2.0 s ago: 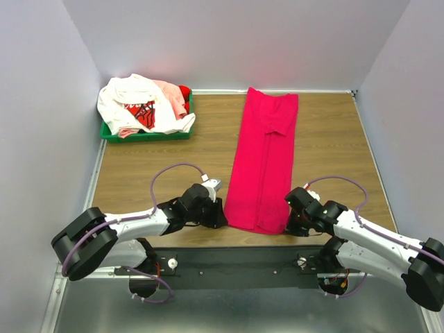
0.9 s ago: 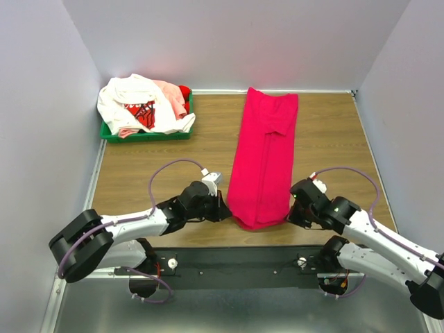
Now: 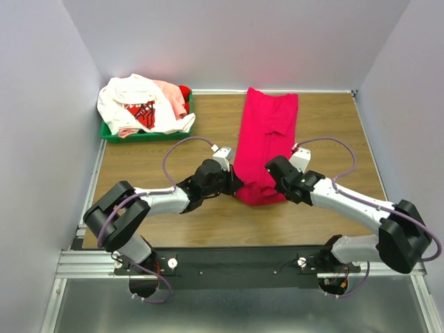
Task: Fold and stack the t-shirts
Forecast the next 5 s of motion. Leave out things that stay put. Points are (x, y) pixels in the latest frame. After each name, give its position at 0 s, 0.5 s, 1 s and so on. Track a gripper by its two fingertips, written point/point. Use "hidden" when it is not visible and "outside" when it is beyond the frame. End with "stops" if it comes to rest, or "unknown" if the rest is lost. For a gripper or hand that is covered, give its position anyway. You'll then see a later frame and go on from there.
magenta t-shirt: (266, 148) (267, 142) (269, 137) (269, 134) stops
robot's left gripper: (244, 183)/(244, 183) (244, 166)/(244, 166) (248, 150)/(248, 150) (249, 135)/(249, 135) (247, 133)/(247, 133) (240, 137)/(247, 138) (237, 153)/(245, 155) (240, 163)/(248, 166) (239, 163)/(247, 165) (237, 165)/(245, 166) (241, 165)/(248, 166)
robot's right gripper: (284, 183)/(284, 183) (288, 163)/(288, 163) (294, 150)/(294, 150) (294, 139)/(294, 139) (294, 135)/(294, 135) (285, 125)/(302, 131) (288, 154)/(301, 159) (291, 169)/(302, 173) (297, 169)/(306, 173) (298, 169)/(298, 169) (298, 169)/(298, 169)

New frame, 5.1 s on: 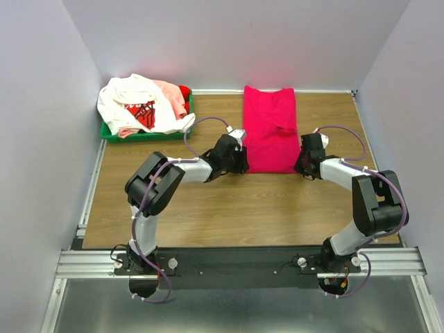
magenta t-shirt: (270, 131) (270, 131) (269, 135) (266, 144) (263, 156) (262, 158) (262, 158) (260, 160) (257, 163) (260, 159) (262, 154)
robot's left gripper: (243, 166)/(248, 167) (244, 166)/(247, 166) (245, 169)/(245, 169) (242, 187)/(242, 187) (234, 202)/(239, 204) (233, 205)/(238, 206) (234, 202)/(236, 202) (232, 204)/(232, 204) (231, 200)/(231, 200) (242, 184)/(242, 184) (241, 167)/(241, 167)
robot's right gripper: (298, 169)/(298, 169) (297, 169)/(297, 169) (297, 172)/(297, 172) (297, 181)/(297, 181) (291, 196)/(291, 196) (290, 196)/(290, 196) (290, 196)/(290, 196) (291, 195)/(291, 195) (292, 188)/(292, 188) (297, 173)/(297, 173) (297, 146)/(297, 146)

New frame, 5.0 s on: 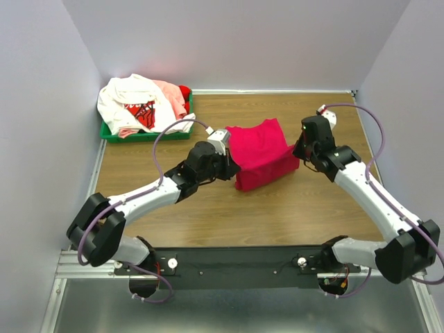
magenta t-shirt: (262, 154) (263, 146) (262, 139) (260, 136) (260, 136) (260, 136) (260, 136) (260, 136) (272, 131) (296, 119) (318, 114)
robot's left gripper: (241, 168)/(241, 168) (237, 138)/(237, 138) (229, 129)/(229, 129) (221, 119)/(229, 119) (226, 135)/(235, 136) (226, 141)/(235, 141) (232, 141)/(232, 141) (233, 141)/(233, 141) (228, 136)/(238, 138) (219, 131)/(230, 133) (215, 132)/(227, 135)
robot's right gripper: (297, 148)/(297, 148) (290, 117)/(290, 117) (280, 108)/(280, 108) (270, 103)/(288, 108) (278, 110)/(295, 113) (274, 121)/(289, 124) (271, 125)/(282, 127) (269, 132)/(271, 133) (277, 131)/(277, 131) (314, 122)/(314, 122) (337, 117)/(337, 117)

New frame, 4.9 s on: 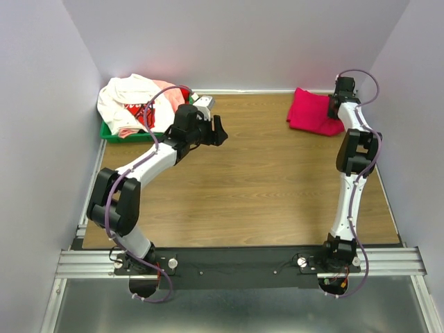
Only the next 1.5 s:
magenta t-shirt: (316, 114) (327, 114) stops
robot's left gripper: (216, 133)/(227, 136) (212, 133)/(224, 136) (207, 127)/(220, 130) (192, 124)/(206, 128)
robot's right gripper: (334, 117)/(334, 117) (337, 115)/(357, 116) (341, 109)/(363, 112) (304, 128)/(326, 131)

